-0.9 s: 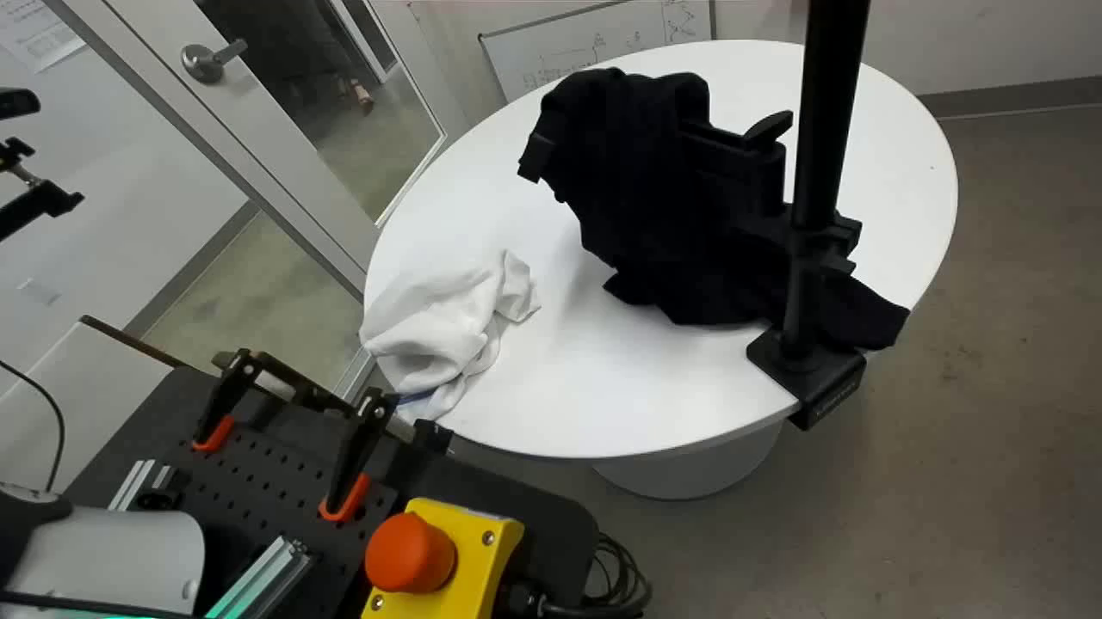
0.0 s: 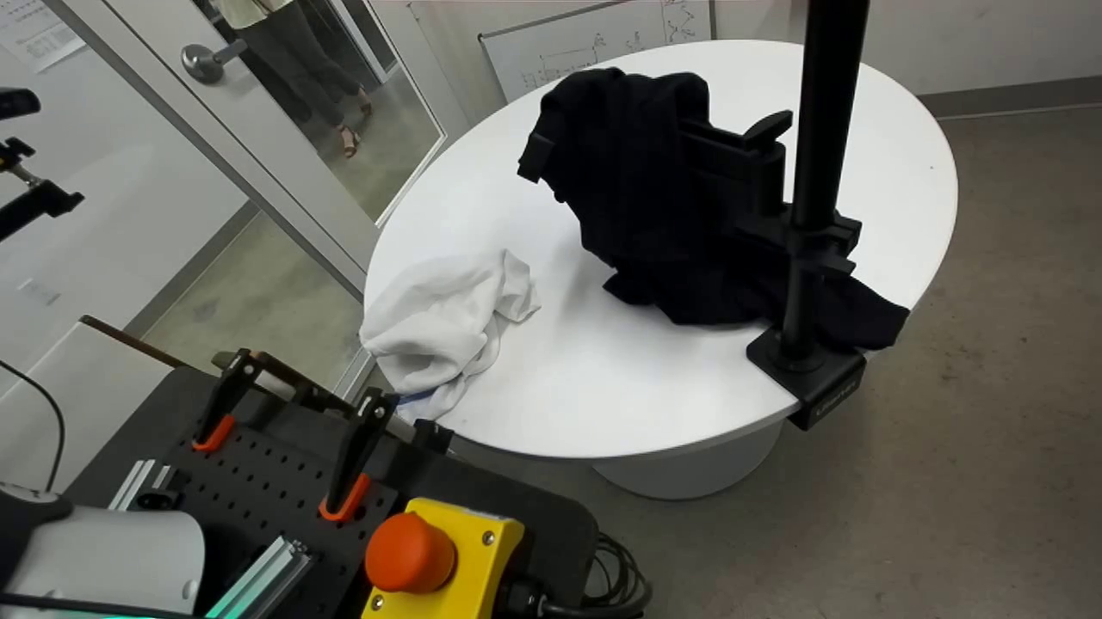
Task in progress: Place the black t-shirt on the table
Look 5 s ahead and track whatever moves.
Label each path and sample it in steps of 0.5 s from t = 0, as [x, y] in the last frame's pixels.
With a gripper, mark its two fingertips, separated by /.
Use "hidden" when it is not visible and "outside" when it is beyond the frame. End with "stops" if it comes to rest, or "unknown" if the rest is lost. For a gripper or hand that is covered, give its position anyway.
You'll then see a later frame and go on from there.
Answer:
black t-shirt: [682, 215] [682, 215] [682, 215] [682, 215] [682, 215] [682, 215] [684, 215] [679, 207] [649, 173] [558, 133] [464, 110]
black robot gripper: outside outside outside [548, 26]/[592, 48] [546, 67]/[590, 88] [552, 102]/[584, 117] [561, 121]/[573, 127] [558, 117]/[568, 122] outside outside outside

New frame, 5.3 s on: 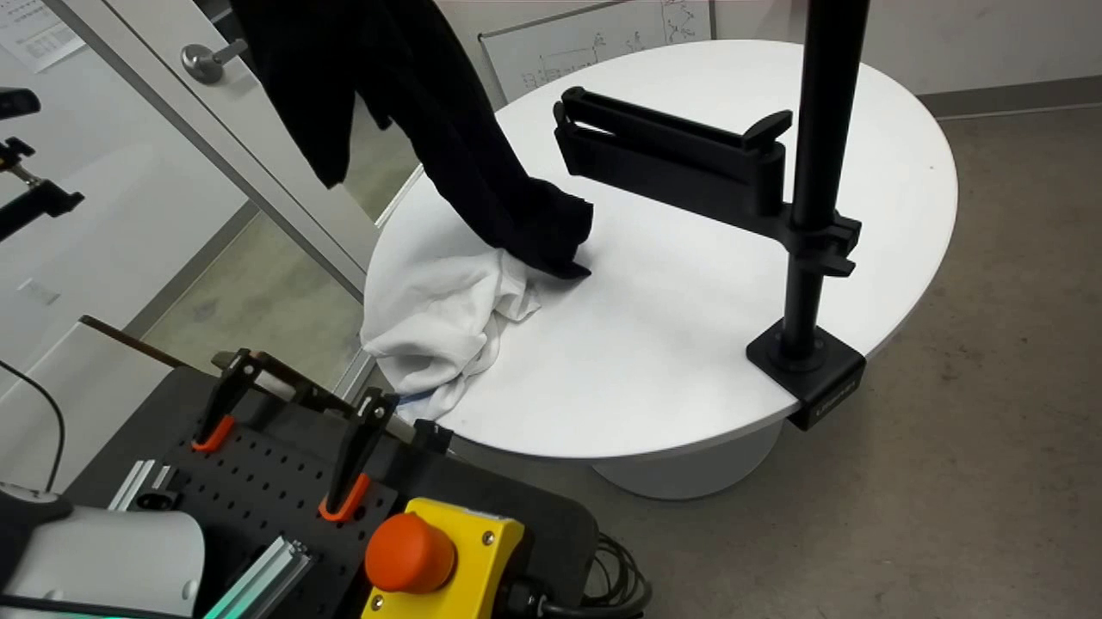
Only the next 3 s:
black t-shirt: [413, 107] [373, 131] [351, 184] [381, 208] [418, 228] [450, 250] [458, 256]
black robot gripper: outside outside outside [209, 18]/[202, 24] [239, 39]/[252, 52] [243, 41]/[286, 60] outside

